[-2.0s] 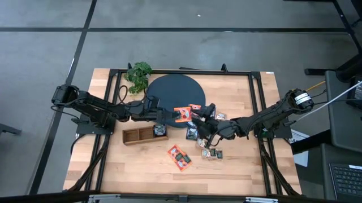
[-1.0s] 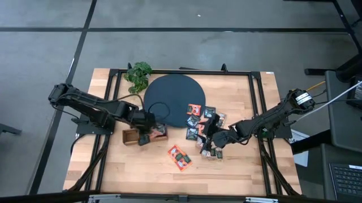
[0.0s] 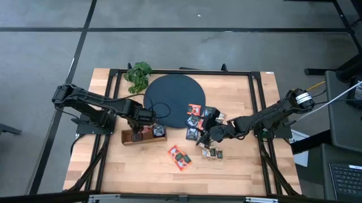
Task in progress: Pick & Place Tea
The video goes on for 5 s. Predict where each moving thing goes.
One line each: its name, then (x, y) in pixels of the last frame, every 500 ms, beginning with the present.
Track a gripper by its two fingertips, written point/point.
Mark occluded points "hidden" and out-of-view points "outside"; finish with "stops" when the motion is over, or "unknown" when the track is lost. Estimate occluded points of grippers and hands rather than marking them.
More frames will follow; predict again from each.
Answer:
robot's left gripper: (141, 130)/(141, 130) (142, 129)/(142, 129) (144, 127)/(144, 127) (145, 126)/(145, 129) (164, 139)/(163, 143) (176, 147)/(175, 150) (193, 145)/(193, 148) (196, 143)/(196, 146) stops
robot's right gripper: (195, 127)/(199, 118) (195, 126)/(199, 117) (195, 126)/(199, 117) (195, 126)/(199, 117) (194, 129)/(199, 120) (207, 146)/(211, 138) (213, 148)/(219, 142) (212, 152)/(217, 147) (212, 152)/(215, 148) (212, 151)/(213, 149) (211, 150)/(211, 150)

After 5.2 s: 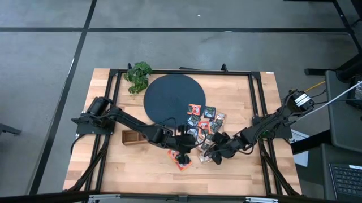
beige tea packet: (205, 156) (201, 147) (199, 145) (197, 144) (185, 141) (169, 137) (154, 133) (147, 133) (143, 134) (142, 133) (143, 129)
robot's left gripper: (196, 143)/(196, 146) (196, 143)/(196, 150) (196, 141)/(197, 148) (194, 147)/(195, 147) (186, 146)/(186, 146) (168, 139)/(168, 139) (153, 133)/(153, 133) (148, 134)/(148, 134) (147, 136)/(147, 136) (141, 136)/(141, 136) (141, 130)/(141, 130)
robot's right gripper: (209, 151)/(209, 151) (202, 147)/(202, 147) (197, 144)/(197, 144) (196, 144)/(196, 144) (195, 148)/(197, 140) (186, 144)/(187, 136) (172, 142)/(172, 134) (158, 139)/(158, 131) (153, 137)/(153, 130) (157, 139)/(156, 132) (152, 137)/(151, 130)

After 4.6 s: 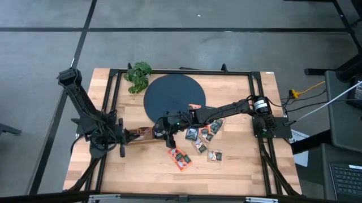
beige tea packet: (141, 133) (143, 128) (145, 118) (144, 118) (144, 117) (145, 117) (145, 117) (148, 126) (154, 133) stops
robot's left gripper: (141, 135)/(141, 135) (142, 127)/(142, 127) (142, 116)/(142, 116) (140, 117)/(140, 117) (140, 116)/(140, 116) (141, 117)/(141, 117) (142, 116)/(142, 116) (140, 115)/(141, 119) (148, 130)/(148, 136) (151, 134)/(151, 139) (151, 132)/(151, 137)
robot's right gripper: (156, 138)/(156, 131) (151, 137)/(150, 130) (145, 133)/(144, 126) (143, 123)/(142, 116) (143, 124)/(142, 118) (143, 123)/(142, 118) (143, 123)/(143, 121) (152, 129)/(152, 128) (157, 137)/(157, 136) (159, 140)/(159, 139) (159, 140)/(158, 139)

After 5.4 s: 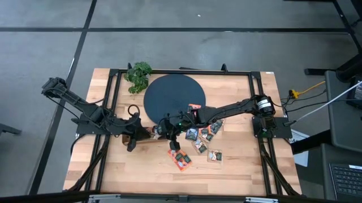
beige tea packet: (152, 133) (149, 134) (140, 134) (131, 133) (131, 133) hidden hidden (128, 132) stops
robot's left gripper: (151, 134)/(151, 137) (149, 137)/(149, 137) (133, 137)/(133, 137) (129, 133)/(129, 133) (127, 132)/(127, 132) (128, 130)/(128, 131) (130, 129)/(131, 133) (155, 136)/(155, 139) (179, 139)/(178, 142) (197, 141)/(197, 141) (201, 145)/(201, 145)
robot's right gripper: (158, 139)/(158, 139) (165, 141)/(164, 137) (182, 141)/(182, 136) (189, 140)/(188, 136) (191, 141)/(190, 137) (189, 141)/(189, 137) (188, 138)/(188, 133) (199, 138)/(199, 134) (213, 144)/(214, 141) (220, 152)/(221, 149) (220, 155)/(222, 152)

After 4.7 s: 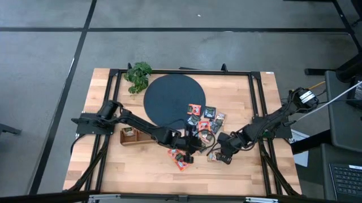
beige tea packet: (200, 146) (200, 146) (200, 146) (200, 146) (200, 146) (200, 146) (200, 146) (200, 146) (199, 145) (190, 139) (187, 136)
robot's left gripper: (201, 144)/(201, 144) (199, 145)/(199, 145) (194, 145)/(194, 145) (194, 145)/(194, 145) (195, 145)/(195, 145) (195, 144)/(195, 145) (196, 144)/(196, 144) (191, 142)/(191, 142) (187, 142)/(187, 146) (181, 133)/(182, 136) (181, 132)/(182, 136)
robot's right gripper: (222, 155)/(223, 151) (215, 154)/(217, 150) (211, 148)/(212, 145) (209, 147)/(212, 142) (207, 150)/(211, 144) (205, 150)/(207, 146) (205, 150)/(205, 150) (205, 150)/(205, 150) (205, 148)/(205, 148) (196, 141)/(196, 141) (189, 135)/(189, 135)

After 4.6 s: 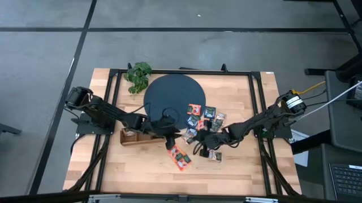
beige tea packet: (188, 138) (186, 136) (184, 134) (180, 129) (177, 127) (180, 132) (183, 138) (185, 142) (185, 143) (184, 143) (182, 138)
robot's left gripper: (181, 132)/(182, 136) (181, 133)/(182, 136) (181, 136)/(181, 136) (175, 128)/(175, 129) (175, 126)/(175, 126) (175, 126)/(175, 126) (177, 132)/(177, 135) (180, 139)/(180, 143) (184, 139)/(183, 143) (183, 141)/(183, 142) (182, 140)/(182, 140)
robot's right gripper: (193, 139)/(193, 139) (188, 135)/(188, 135) (190, 136)/(190, 133) (186, 144)/(187, 136) (178, 136)/(177, 127) (177, 131)/(177, 129) (182, 137)/(182, 137) (190, 147)/(190, 146) (190, 147)/(190, 146) (187, 145)/(187, 145) (188, 146)/(188, 141)

